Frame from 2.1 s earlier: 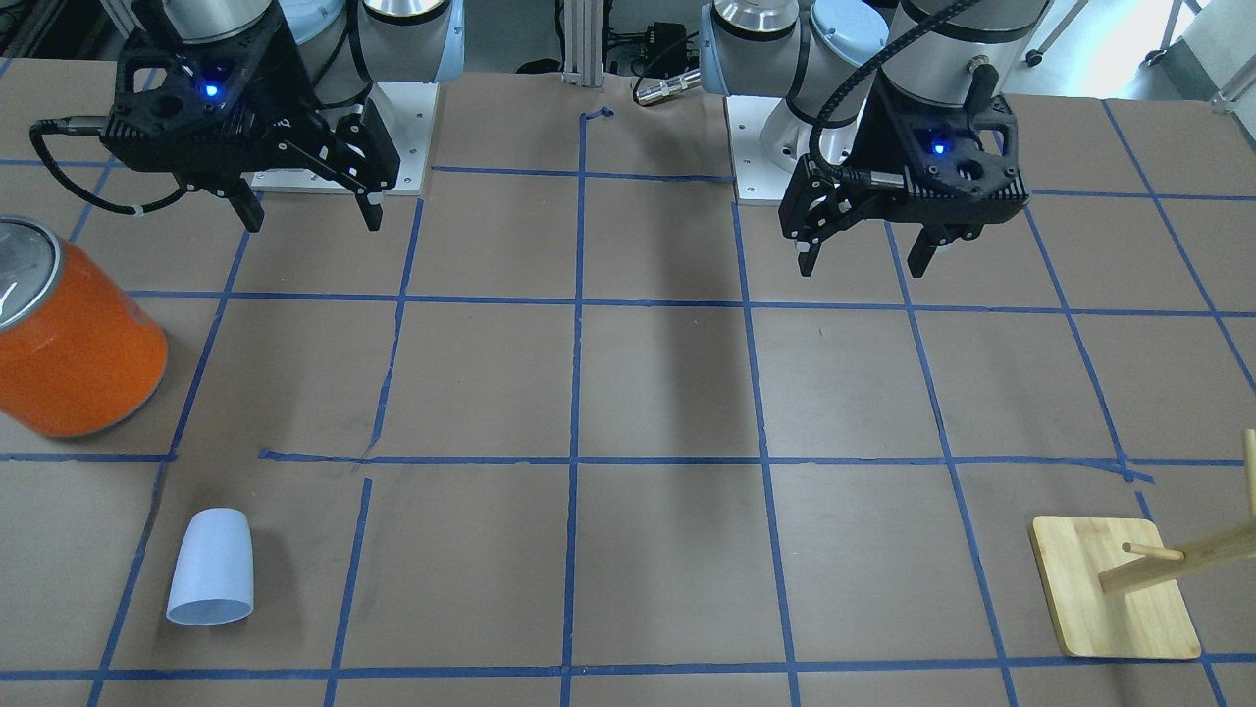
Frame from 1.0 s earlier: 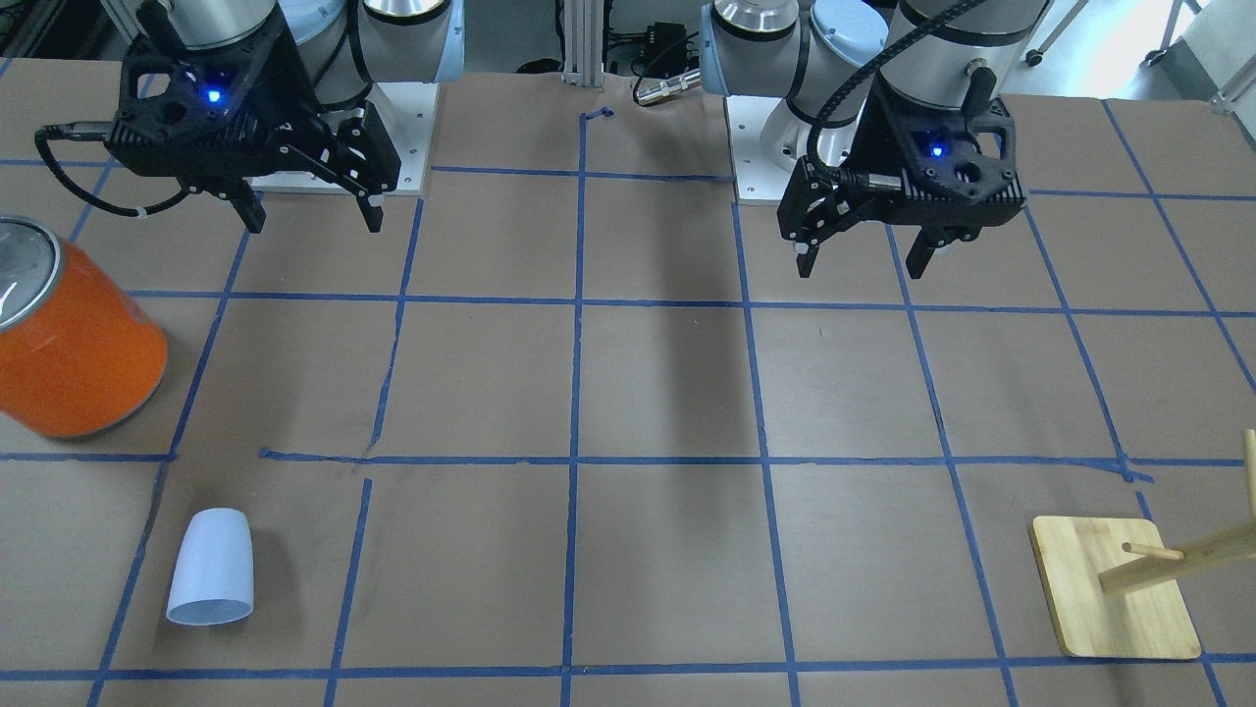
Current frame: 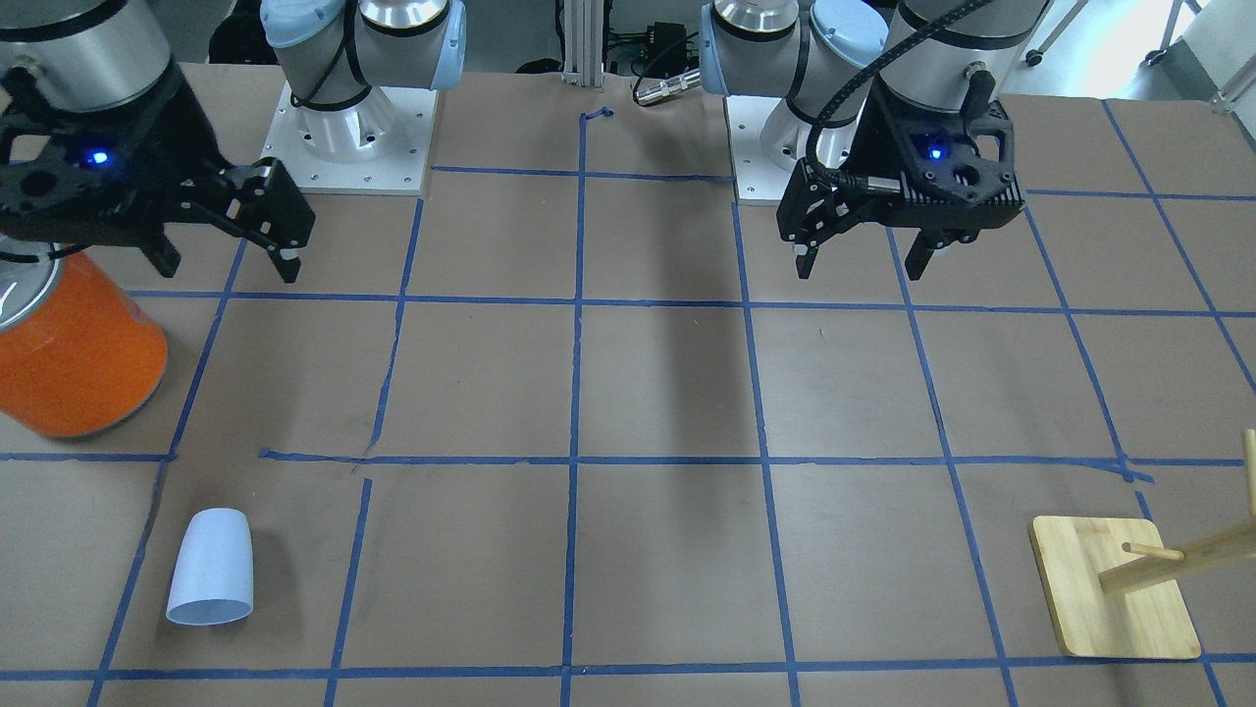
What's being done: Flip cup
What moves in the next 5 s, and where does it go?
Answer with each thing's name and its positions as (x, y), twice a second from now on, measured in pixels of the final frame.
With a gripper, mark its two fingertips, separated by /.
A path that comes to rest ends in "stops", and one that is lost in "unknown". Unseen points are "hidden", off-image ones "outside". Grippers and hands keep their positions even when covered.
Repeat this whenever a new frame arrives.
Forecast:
light blue cup: (212, 568) (212, 568) (212, 568) (212, 568) (303, 556) (397, 544) (503, 512) (582, 478) (597, 474) (611, 470) (620, 467)
robot's left gripper: (905, 275)/(805, 275) (905, 277)/(805, 276) (904, 278)/(804, 278) (904, 275)/(804, 274) (903, 278)/(803, 277) (902, 280)/(803, 280) (912, 270)/(811, 270) (925, 258)/(824, 257) (936, 259)/(836, 253) (934, 256)/(835, 249) (909, 240)/(815, 227)
robot's right gripper: (299, 274)/(189, 269) (226, 398)/(124, 388) (243, 521)/(153, 524) (254, 566)/(172, 574) (257, 571)/(187, 580) (343, 542)/(274, 572) (530, 476)/(493, 531) (602, 445)/(602, 501) (609, 444)/(616, 499) (618, 443)/(625, 497) (619, 433)/(626, 498)

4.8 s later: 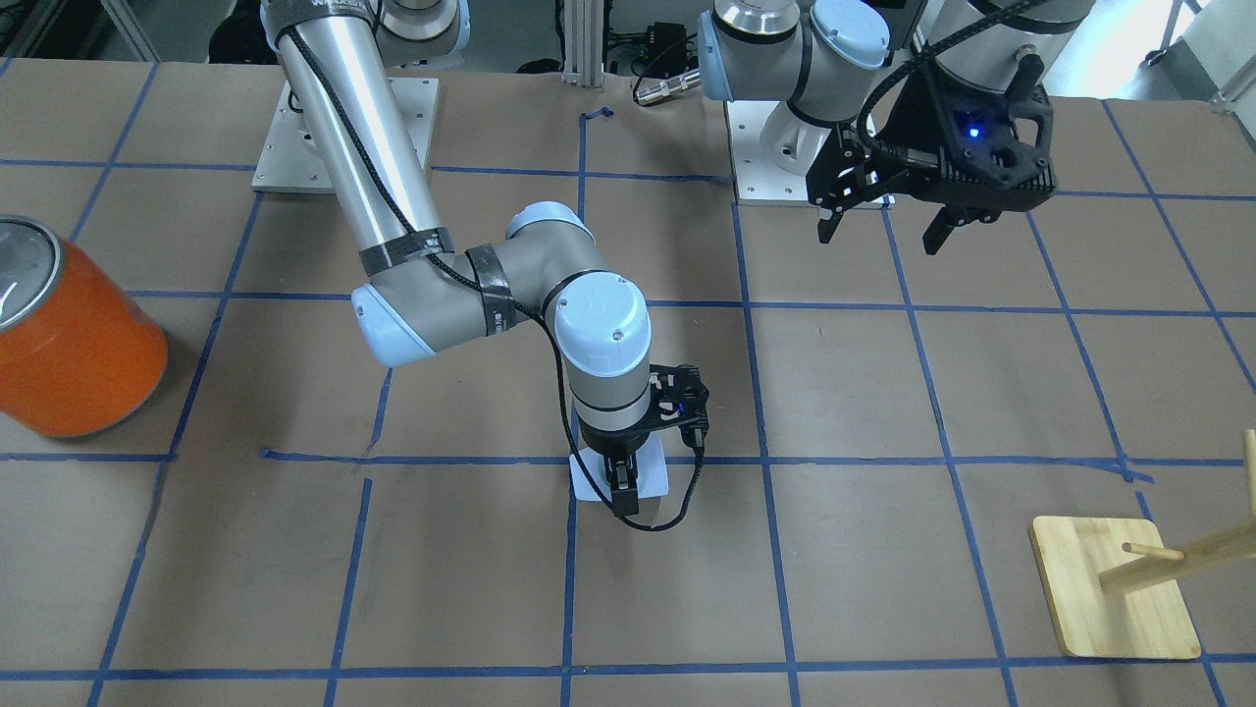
robot's left gripper: (921, 248)/(825, 239) (901, 231)/(809, 216) (898, 292)/(821, 273) (795, 398)/(739, 375) (709, 455)/(662, 433) (678, 486)/(635, 469) (647, 479)/(608, 464) (645, 475)/(605, 460) (642, 459)/(602, 447) (624, 454)/(594, 448) (614, 459)/(608, 459)
robot's right gripper: (619, 439)/(626, 497) (614, 408)/(621, 475) (558, 309)/(553, 381) (441, 224)/(404, 297) (380, 198)/(313, 262) (352, 188)/(254, 223) (361, 191)/(256, 203) (371, 197)/(269, 195) (374, 201)/(272, 199) (382, 208)/(280, 208) (382, 207)/(280, 208)

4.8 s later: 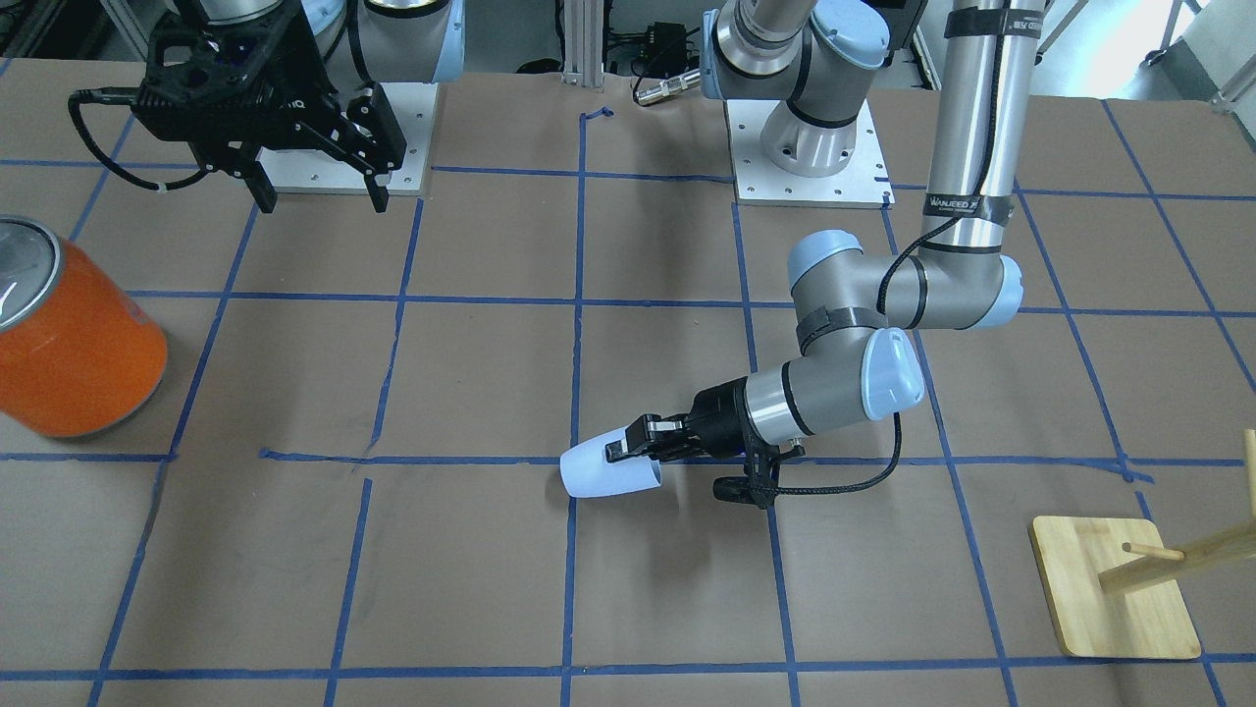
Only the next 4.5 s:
light blue cup: (608, 465) (667, 476) (727, 487) (787, 501) (853, 527) (917, 552) stops
robot's left gripper: (612, 457)/(604, 455) (612, 462)/(607, 462) (657, 476)/(652, 476) (776, 482)/(770, 483) (894, 511)/(886, 511) (903, 544)/(895, 544) (895, 546)/(888, 547) (921, 545)/(879, 548) (956, 446)/(872, 449) (927, 270)/(826, 262)

